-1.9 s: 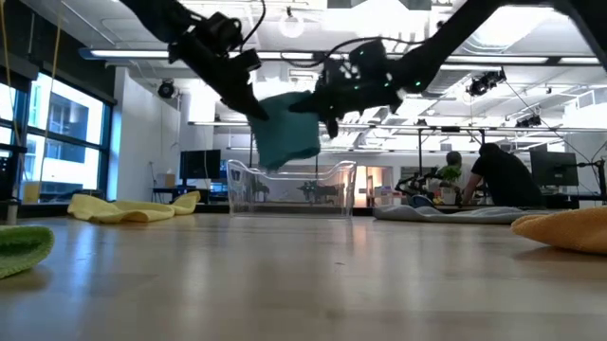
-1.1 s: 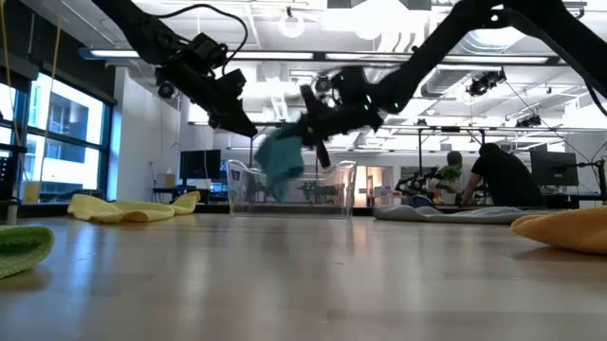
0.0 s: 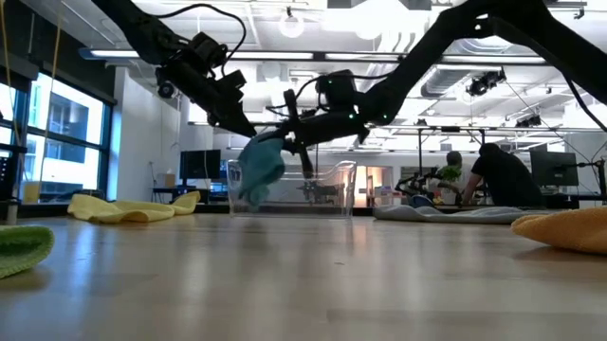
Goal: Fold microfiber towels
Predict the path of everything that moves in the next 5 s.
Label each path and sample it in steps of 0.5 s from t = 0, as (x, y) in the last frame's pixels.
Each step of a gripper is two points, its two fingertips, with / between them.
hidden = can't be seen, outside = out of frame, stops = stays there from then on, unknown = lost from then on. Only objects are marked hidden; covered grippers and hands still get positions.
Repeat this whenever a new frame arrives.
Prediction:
teal microfiber towel: (260, 170) (272, 188) (284, 192) (304, 196) (313, 198) (315, 204) (315, 204) (320, 207) stops
clear plastic bin: (291, 190) (291, 190) (296, 190) (315, 190) (324, 190) stops
robot's left gripper: (250, 133)/(253, 132) (250, 133)/(254, 132) (250, 133)/(253, 132) (250, 133)/(254, 132) (250, 134)/(253, 134) (250, 145)/(251, 145) (253, 145)/(254, 145) (248, 149)/(248, 149) (246, 149)/(246, 149) (244, 155)/(244, 155) (249, 155)/(249, 155)
robot's right gripper: (257, 143)/(257, 143) (277, 171)/(277, 171) (287, 170)/(292, 177) (306, 183)/(318, 192) (325, 169)/(337, 171) (323, 190)/(324, 190) (312, 185)/(313, 185) (322, 210)/(322, 210) (305, 186)/(305, 186) (301, 198)/(301, 198) (313, 137)/(313, 137)

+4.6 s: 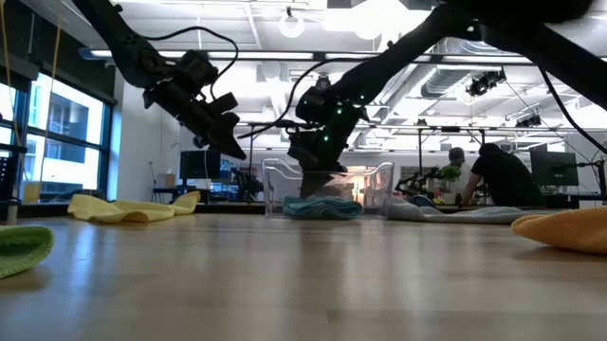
teal microfiber towel: (322, 207) (322, 207) (322, 207) (322, 207) (318, 208) (312, 208) (309, 208) stops
clear plastic bin: (328, 190) (328, 190) (328, 190) (328, 190) (323, 190) (316, 190) (313, 190) stops
robot's left gripper: (243, 156)/(243, 156) (253, 152)/(253, 152) (265, 125)/(265, 125) (275, 165)/(275, 165) (264, 168)/(264, 168) (258, 169)/(258, 169) (251, 170)/(251, 170) (255, 172)/(255, 172) (258, 171)/(258, 171) (256, 175)/(256, 175) (256, 162)/(256, 162)
robot's right gripper: (301, 197)/(301, 197) (323, 136)/(323, 136) (418, 142)/(418, 142) (404, 177)/(404, 177) (381, 188)/(381, 188) (380, 185)/(380, 185) (398, 164)/(398, 164) (370, 172)/(370, 172) (392, 170)/(393, 171) (403, 197)/(415, 200) (402, 218)/(404, 218)

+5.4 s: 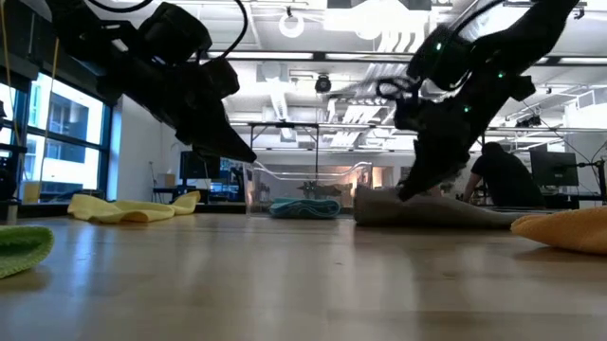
gray microfiber towel: (442, 211) (390, 215) (365, 225) (365, 225) (352, 215) (340, 204) (331, 202) (330, 215) (329, 227) (330, 233) (336, 228)
robot's left gripper: (254, 160)/(254, 160) (252, 159)/(252, 158) (250, 165)/(248, 161) (271, 196)/(271, 196) (276, 228)/(276, 228) (260, 230)/(260, 230) (239, 219)/(239, 219) (239, 218)/(239, 218) (223, 215)/(223, 215) (225, 214)/(225, 214) (231, 210)/(231, 210)
robot's right gripper: (402, 200)/(402, 200) (355, 204)/(354, 204) (330, 153)/(324, 160) (345, 198)/(350, 201) (352, 221)/(354, 223) (344, 173)/(344, 174) (383, 162)/(383, 162) (439, 164)/(435, 166) (478, 133)/(465, 145) (407, 203)/(416, 212) (376, 215)/(380, 220)

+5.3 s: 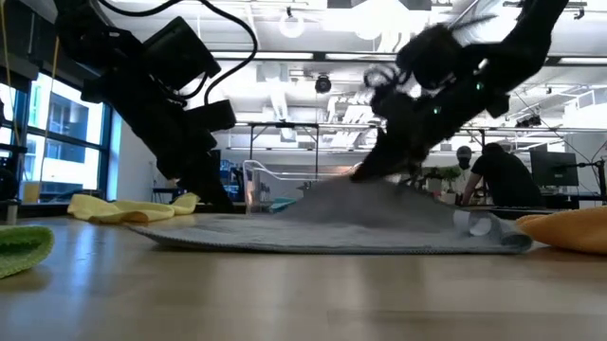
gray microfiber towel: (340, 225) (334, 231) (334, 231) (334, 231) (339, 224) (343, 227) (341, 232) (341, 232) (351, 231) (350, 231) (340, 235)
robot's left gripper: (231, 208)/(231, 208) (236, 205)/(236, 205) (235, 206)/(235, 206) (233, 208)/(233, 208) (230, 211)/(230, 211) (231, 207)/(231, 207) (248, 193)/(248, 193) (241, 201)/(241, 201) (230, 227)/(230, 227) (205, 232)/(205, 232) (202, 231)/(202, 231)
robot's right gripper: (352, 180)/(353, 180) (385, 201)/(381, 204) (366, 185)/(364, 195) (355, 217)/(354, 222) (351, 178)/(351, 178) (372, 186)/(372, 186) (374, 178)/(377, 176) (412, 206)/(413, 208) (425, 226)/(425, 226) (409, 215)/(409, 215) (363, 192)/(363, 192)

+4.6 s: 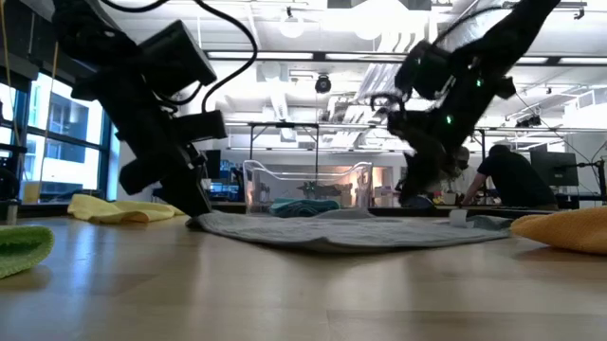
gray microfiber towel: (350, 231) (338, 236) (318, 237) (307, 237) (303, 237) (307, 237) (312, 237) (312, 236) (310, 235) (311, 200) (311, 198)
robot's left gripper: (202, 234)/(202, 234) (198, 229)/(198, 229) (190, 177)/(190, 177) (184, 192)/(184, 192) (125, 206)/(107, 206) (107, 245)/(61, 257) (106, 248)/(103, 249) (108, 242)/(108, 242) (96, 205)/(96, 205) (177, 116)/(177, 116) (222, 161)/(222, 161)
robot's right gripper: (399, 203)/(399, 203) (355, 201)/(355, 201) (293, 224)/(293, 225) (272, 181)/(272, 181) (358, 171)/(358, 171) (436, 157)/(414, 165) (558, 223)/(510, 216) (538, 247)/(496, 228) (503, 219)/(499, 218) (431, 123)/(431, 123) (404, 168)/(404, 168)

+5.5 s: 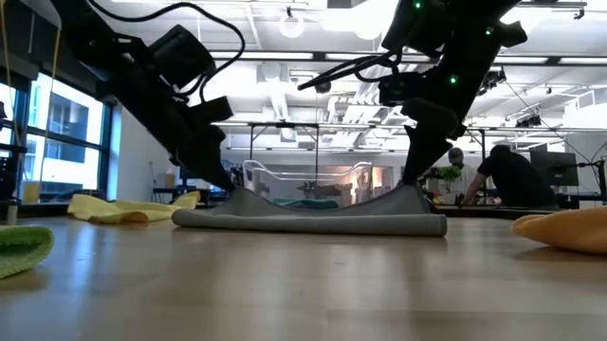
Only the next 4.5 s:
gray microfiber towel: (312, 218) (311, 223) (311, 223) (318, 223) (330, 223) (330, 223) (323, 224) (305, 226) (296, 230) (339, 237)
robot's left gripper: (232, 188)/(232, 188) (232, 177)/(234, 177) (218, 215)/(218, 215) (198, 225)/(198, 225) (203, 208)/(203, 208) (244, 187)/(244, 187) (225, 227)/(225, 227) (200, 239)/(200, 239) (192, 240)/(192, 240) (247, 253)/(247, 253)
robot's right gripper: (406, 183)/(406, 183) (408, 174)/(412, 172) (411, 213)/(412, 214) (428, 233)/(428, 233) (419, 185)/(419, 185) (374, 184)/(374, 185) (385, 233)/(385, 233) (410, 237)/(410, 236) (455, 207)/(455, 207) (455, 178)/(454, 178)

